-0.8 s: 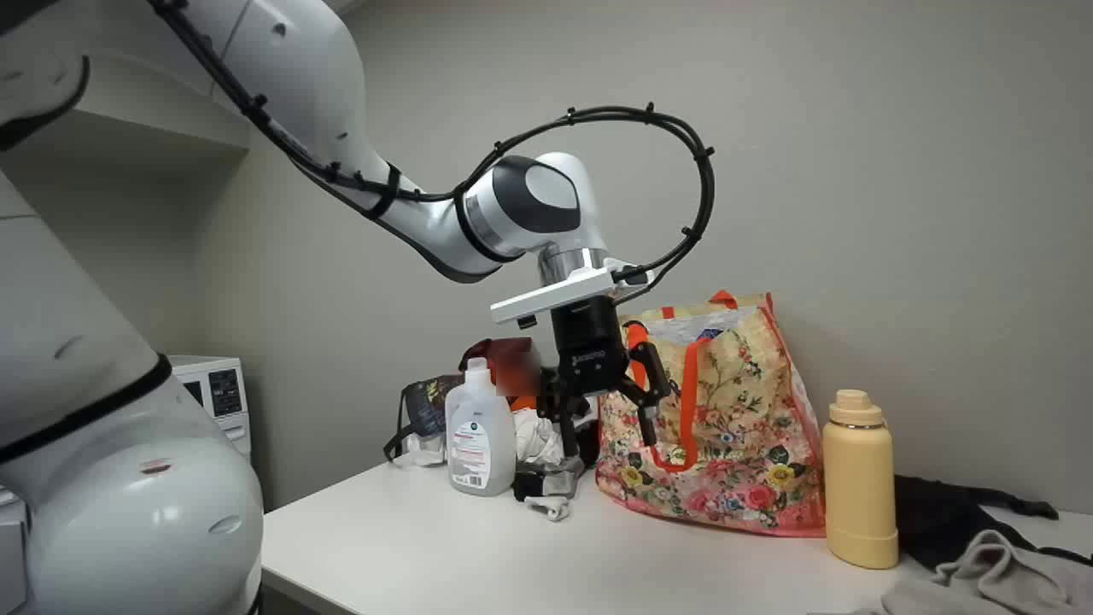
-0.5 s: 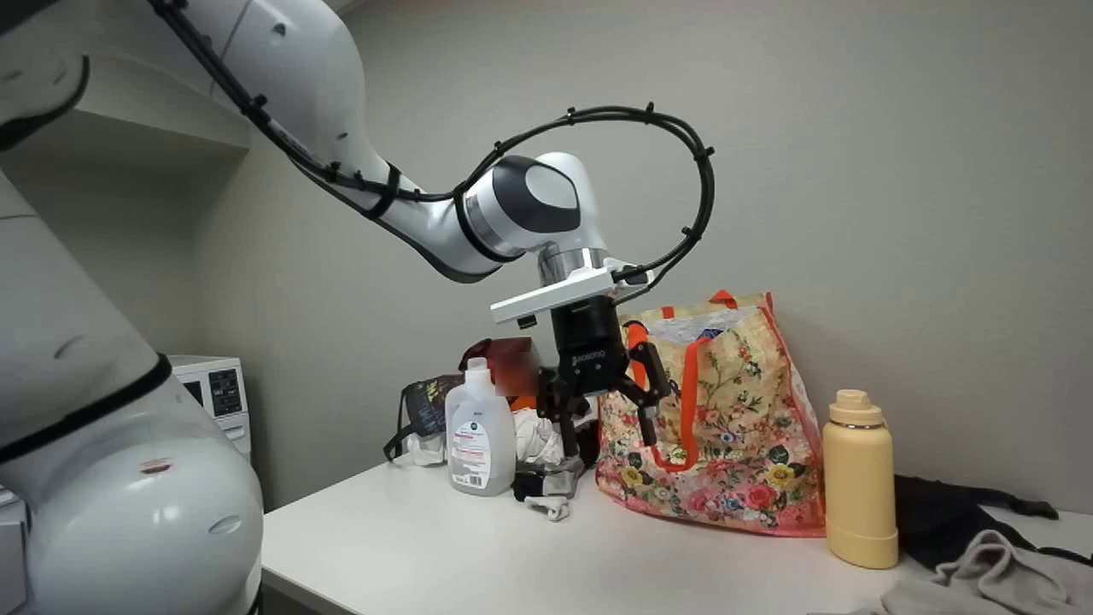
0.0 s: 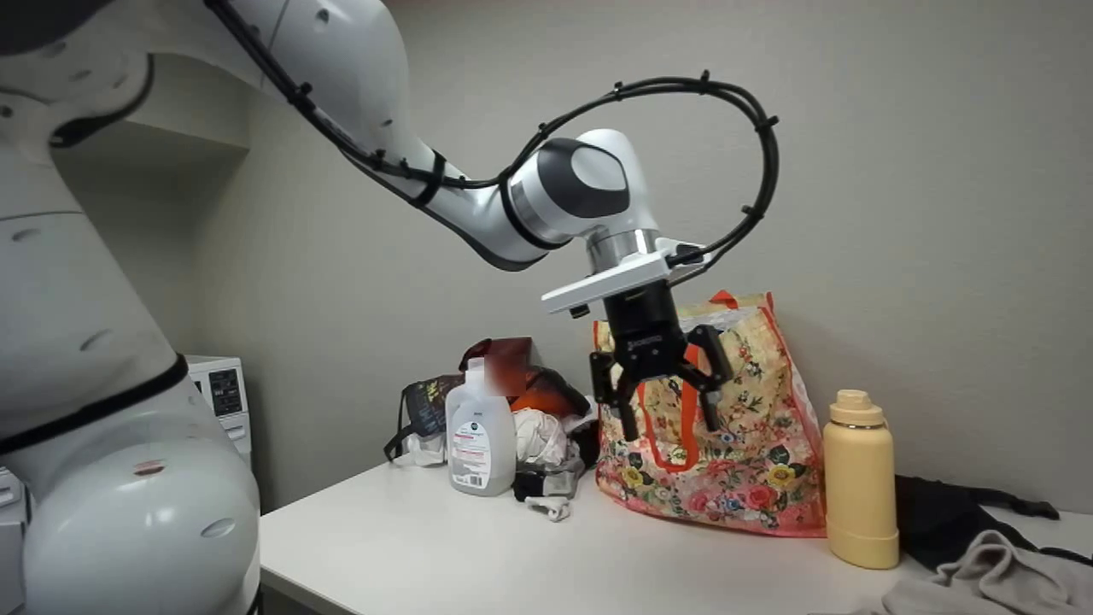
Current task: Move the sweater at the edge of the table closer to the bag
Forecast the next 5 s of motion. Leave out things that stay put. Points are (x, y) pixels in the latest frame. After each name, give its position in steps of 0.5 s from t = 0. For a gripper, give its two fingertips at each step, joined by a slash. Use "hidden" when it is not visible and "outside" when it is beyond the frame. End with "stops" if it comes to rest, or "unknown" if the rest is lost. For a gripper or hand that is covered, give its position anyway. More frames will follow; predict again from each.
grey sweater: (1001, 591) (1001, 591) (1001, 591) (1001, 591) (1001, 597) (1001, 606) (1000, 608) (998, 604) (968, 585) (892, 558) (824, 545)
gripper: (715, 429)/(639, 438) (858, 432)/(775, 435) (980, 495)/(886, 483) (1062, 569)/(957, 539) outside/(1019, 600) outside outside outside (996, 580)/(989, 578) (876, 500)/(871, 498) (784, 470)/(780, 469)

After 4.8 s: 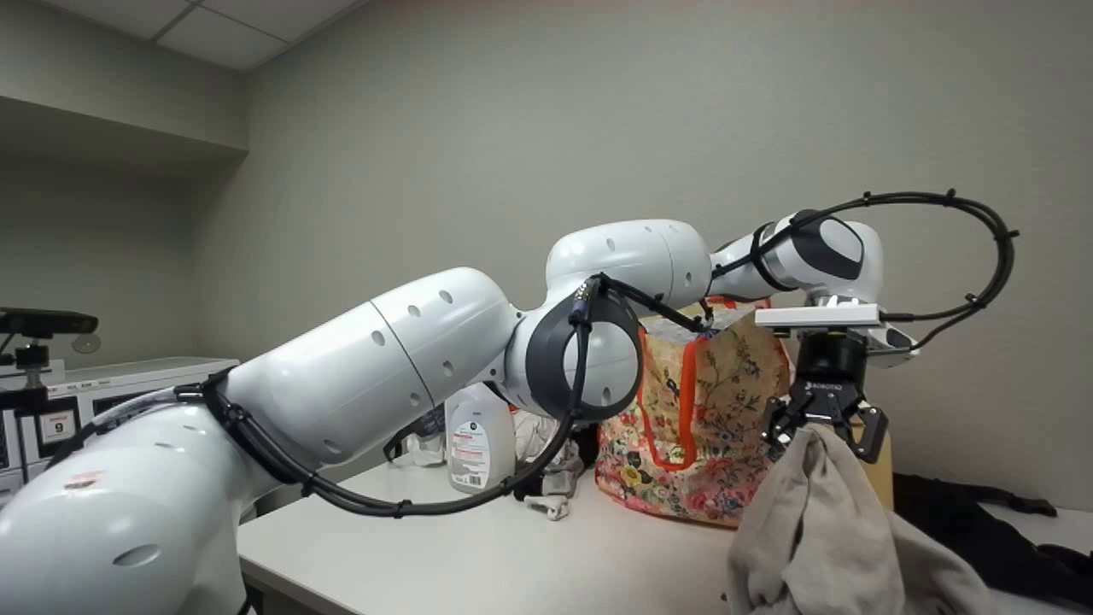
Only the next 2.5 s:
grey sweater: (837, 550) (805, 538) (773, 526) (760, 520) stops
gripper: (814, 482)/(810, 481) (757, 456)/(753, 455) (748, 438)/(744, 437) (749, 420)/(745, 419) (751, 423)/(747, 422) (757, 423)/(753, 422)

